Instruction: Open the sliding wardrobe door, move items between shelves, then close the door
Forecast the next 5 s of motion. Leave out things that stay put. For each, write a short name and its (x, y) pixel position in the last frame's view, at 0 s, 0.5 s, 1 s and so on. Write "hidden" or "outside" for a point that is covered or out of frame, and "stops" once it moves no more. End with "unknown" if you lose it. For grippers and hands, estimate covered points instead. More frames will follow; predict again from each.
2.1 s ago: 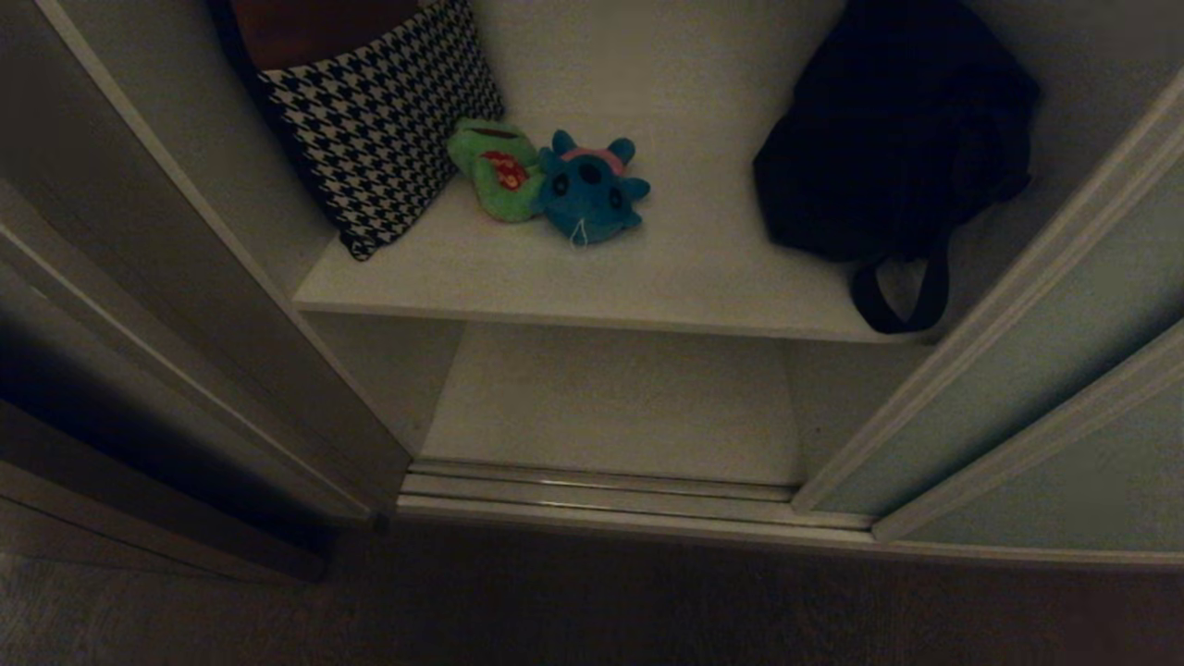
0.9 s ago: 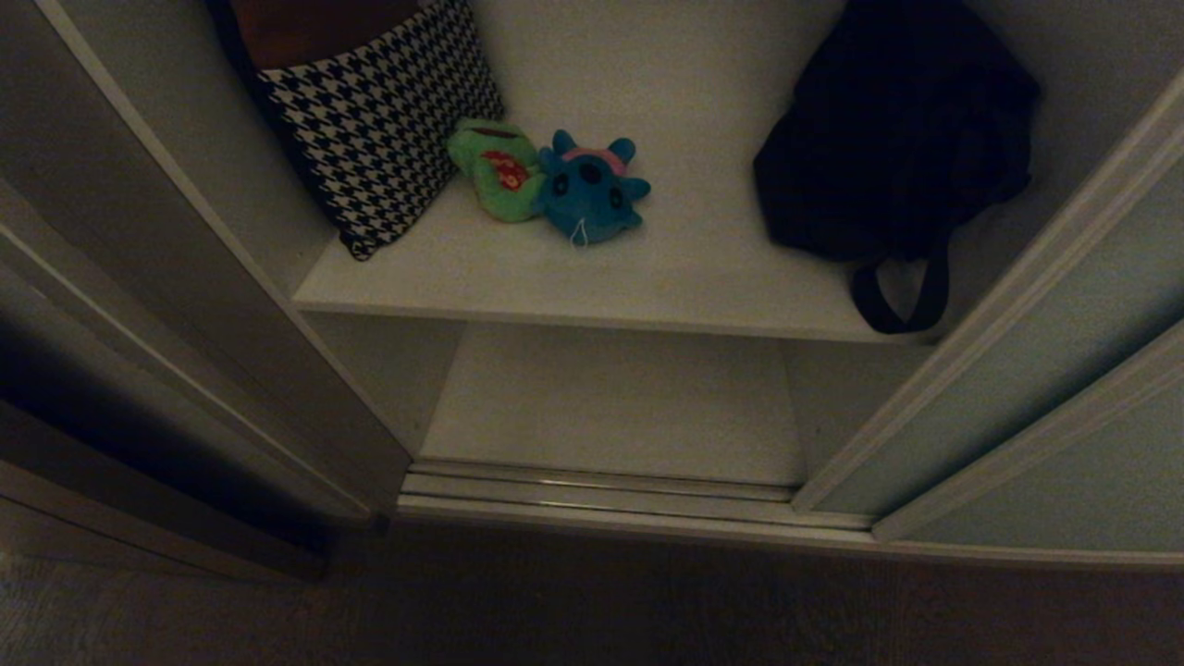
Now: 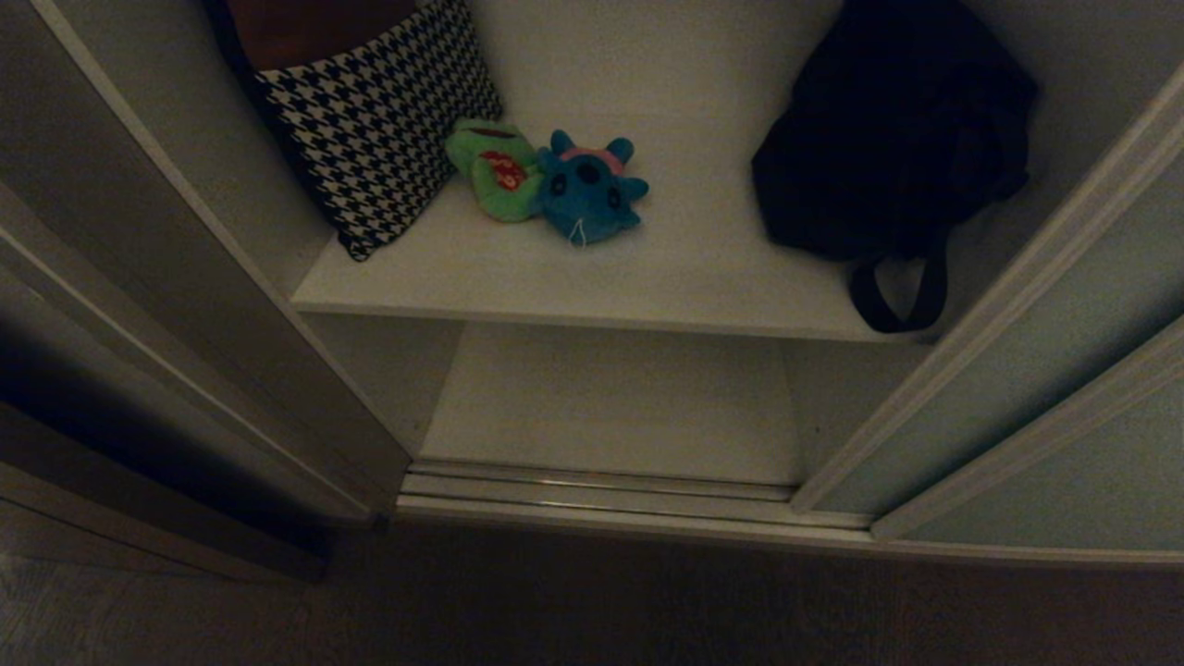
frosted glass sliding wardrobe door: (1080, 474) (1072, 457) (1062, 431) (1045, 389) (1028, 348) (1011, 318) (998, 309) (995, 308) (997, 309) (992, 306) (973, 296)

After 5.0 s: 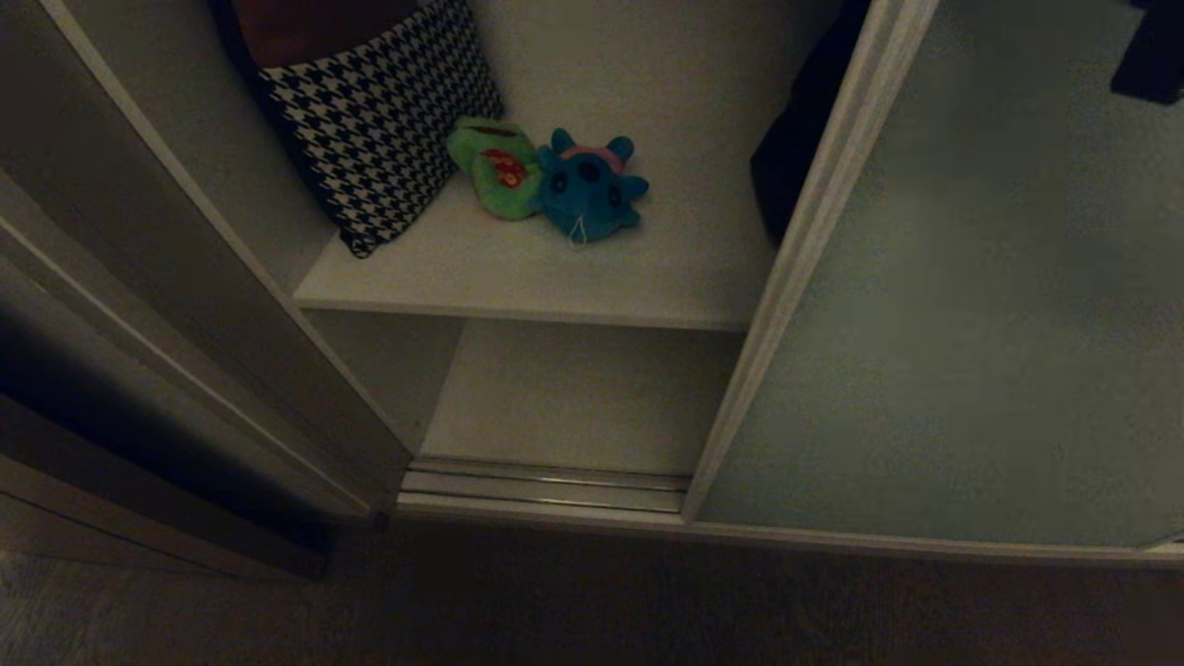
frosted glass sliding wardrobe door: (973, 296) (936, 282) (884, 268) (844, 256) (817, 248) (800, 242) stops

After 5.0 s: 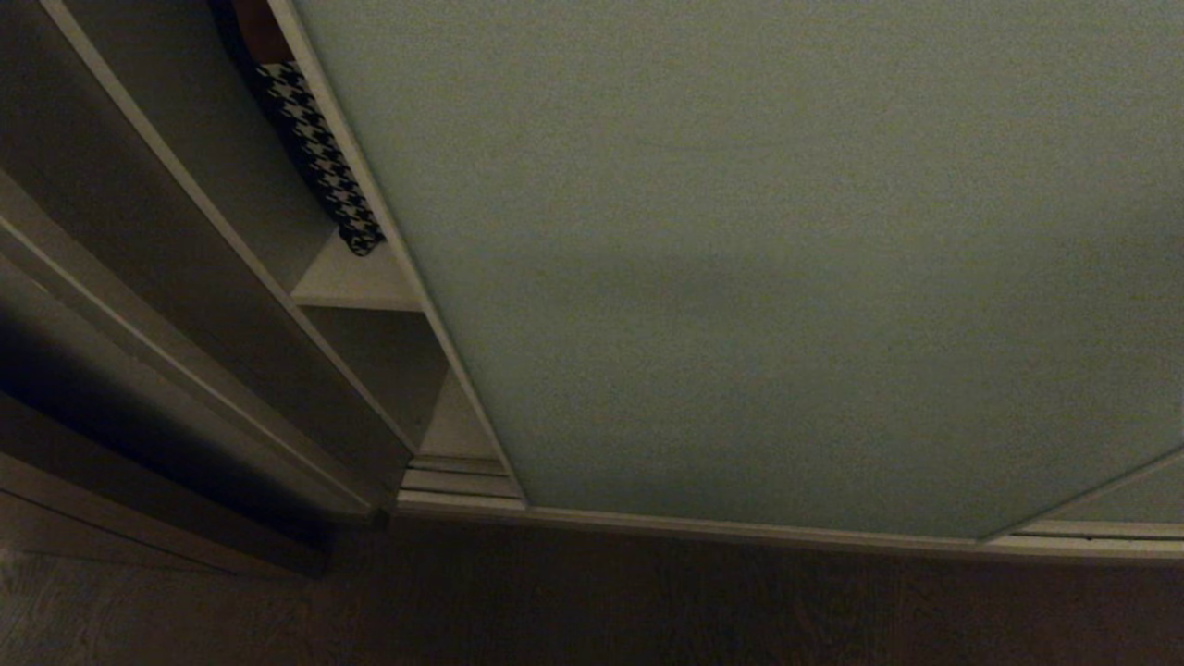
frosted glass sliding wardrobe door: (792, 240) (790, 240) (779, 238) (734, 229) (687, 225) (644, 223) (631, 222) (642, 222) (641, 222) (634, 222) (628, 222)

